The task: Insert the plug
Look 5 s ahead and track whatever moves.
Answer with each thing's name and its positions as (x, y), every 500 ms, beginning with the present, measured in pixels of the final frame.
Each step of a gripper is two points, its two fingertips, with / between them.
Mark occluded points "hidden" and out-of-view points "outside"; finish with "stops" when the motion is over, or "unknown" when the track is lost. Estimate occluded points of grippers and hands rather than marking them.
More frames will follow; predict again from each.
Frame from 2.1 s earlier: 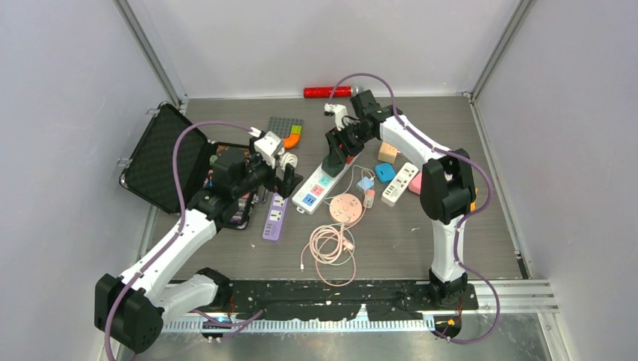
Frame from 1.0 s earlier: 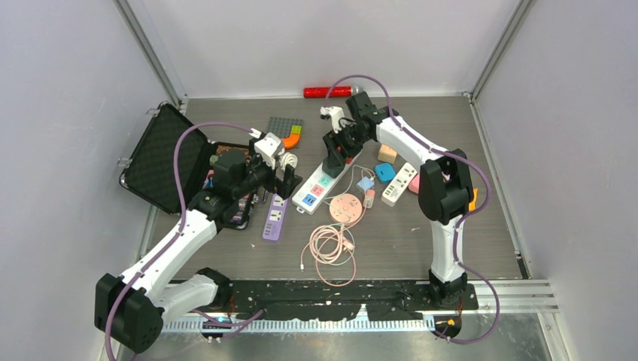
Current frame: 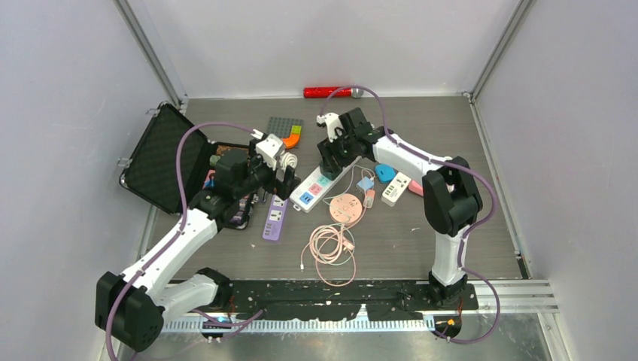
robot's left gripper: (277, 161)/(300, 179) (274, 160)/(298, 178) (271, 161)/(296, 178) (271, 161)/(296, 178) (271, 161)/(296, 178) (267, 160)/(293, 175) (255, 152)/(283, 164) (244, 149)/(275, 158) stops
robot's right gripper: (326, 171)/(338, 162) (323, 162)/(343, 150) (320, 170)/(340, 157) (326, 171)/(340, 161) (327, 174)/(341, 164) (325, 170)/(341, 161) (338, 123)/(367, 120) (386, 135)/(409, 139) (384, 142)/(402, 145) (383, 145)/(400, 149) (377, 143)/(394, 147)

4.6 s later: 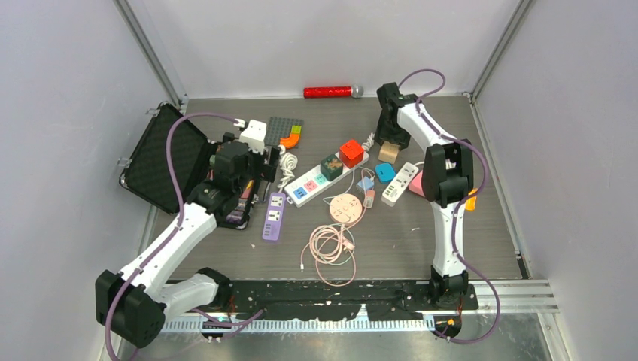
tan cube adapter: (389, 152) (376, 140) (351, 119) (317, 109) (299, 102) (296, 101) (294, 102) (295, 114) (303, 143) (309, 158) (310, 159)
robot's left gripper: (243, 151)/(274, 160) (243, 149)/(274, 158) (250, 143)/(280, 154) (278, 129)/(304, 145) (285, 105)/(313, 118) (285, 101)/(310, 112) (287, 102)/(308, 111) (287, 106)/(305, 114) (296, 142)/(308, 157) (303, 159)/(311, 176) (302, 159)/(310, 175)
robot's right gripper: (383, 145)/(400, 149) (372, 138)/(388, 142) (352, 99)/(366, 103) (317, 108)/(325, 116) (308, 94)/(312, 106) (304, 95)/(306, 109) (301, 98)/(304, 112) (299, 104)/(307, 124) (304, 113)/(323, 123) (301, 154)/(323, 144) (299, 172)/(319, 161)

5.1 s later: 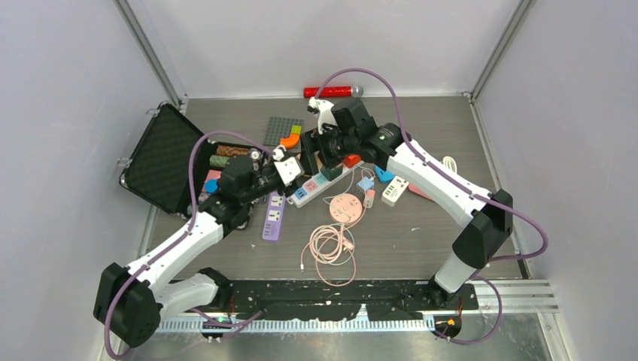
tan cube adapter: (310, 160) (309, 161) (312, 179) stops
robot's left gripper: (302, 159)/(310, 175) (289, 147)/(309, 174) (256, 145)/(286, 163) (250, 148)/(282, 162) (248, 149)/(279, 162) (247, 149)/(278, 162) stops
robot's right gripper: (298, 171)/(315, 162) (300, 168)/(315, 160) (304, 179)/(319, 171) (302, 179)/(317, 171) (305, 182)/(320, 174) (304, 182)/(319, 174) (305, 183)/(319, 174) (305, 185)/(319, 176) (306, 187)/(321, 178) (308, 189)/(322, 180) (307, 189)/(328, 176)

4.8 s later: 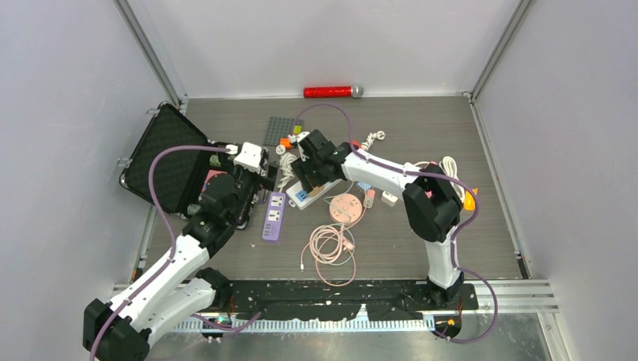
pink triangular adapter: (429, 183) hidden hidden hidden (429, 183) (429, 183) (429, 183) (429, 183) (423, 188) (420, 192) (419, 195)
robot's left gripper: (243, 150)/(275, 161) (242, 148)/(274, 159) (242, 147)/(274, 157) (242, 147)/(275, 157) (247, 149)/(278, 157) (263, 154)/(292, 163) (267, 156)/(296, 165) (288, 151)/(314, 163) (305, 141)/(330, 153) (333, 161)/(355, 165) (373, 180)/(394, 175)
robot's right gripper: (307, 187)/(322, 178) (303, 179)/(325, 166) (308, 189)/(323, 179) (305, 188)/(327, 175) (364, 143)/(379, 146) (386, 185)/(402, 191) (413, 170)/(433, 187) (432, 169)/(449, 188) (424, 176)/(441, 195) (423, 183)/(438, 204) (441, 183)/(458, 205)

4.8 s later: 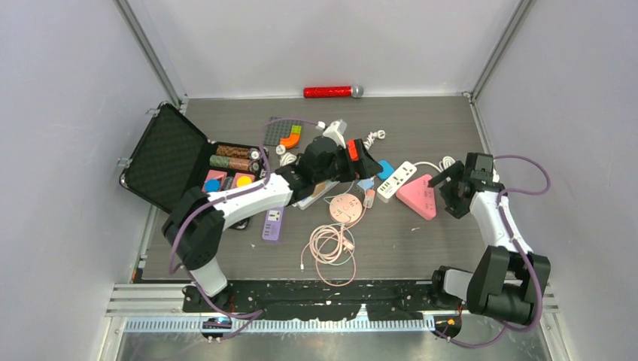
pink triangular adapter: (419, 195) (419, 195) (419, 195) (420, 195) (419, 195) (418, 193) (415, 190) (411, 184) (411, 172) stops
robot's left gripper: (361, 171)/(382, 168) (389, 194)/(409, 185) (403, 205)/(422, 195) (402, 199)/(421, 191) (405, 197)/(422, 192) (408, 197)/(418, 194) (409, 193)/(412, 192) (400, 185)/(403, 183) (398, 173)/(401, 171) stops
robot's right gripper: (431, 186)/(446, 208) (459, 171)/(477, 193) (446, 184)/(464, 206) (426, 186)/(440, 209) (420, 190)/(428, 213) (418, 191)/(424, 213) (417, 188)/(424, 212) (419, 176)/(430, 199) (409, 181)/(419, 203) (410, 171)/(416, 190) (410, 170)/(411, 179)

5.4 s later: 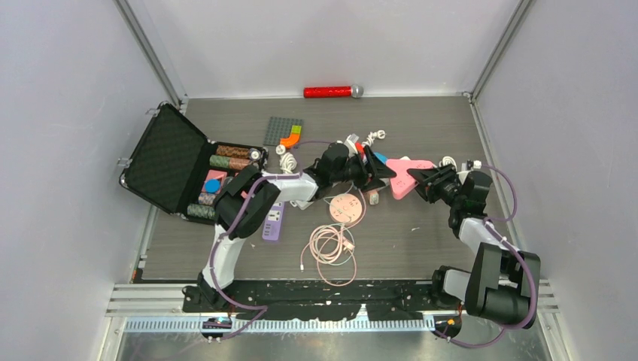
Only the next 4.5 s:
robot's left gripper: (385, 183)/(395, 173) (367, 180)/(380, 172) (366, 181)/(379, 173) (366, 181)/(379, 173) (367, 181)/(379, 173) (375, 174)/(387, 168) (391, 151)/(404, 147) (387, 165)/(400, 163) (382, 170)/(395, 169) (379, 170)/(395, 170)

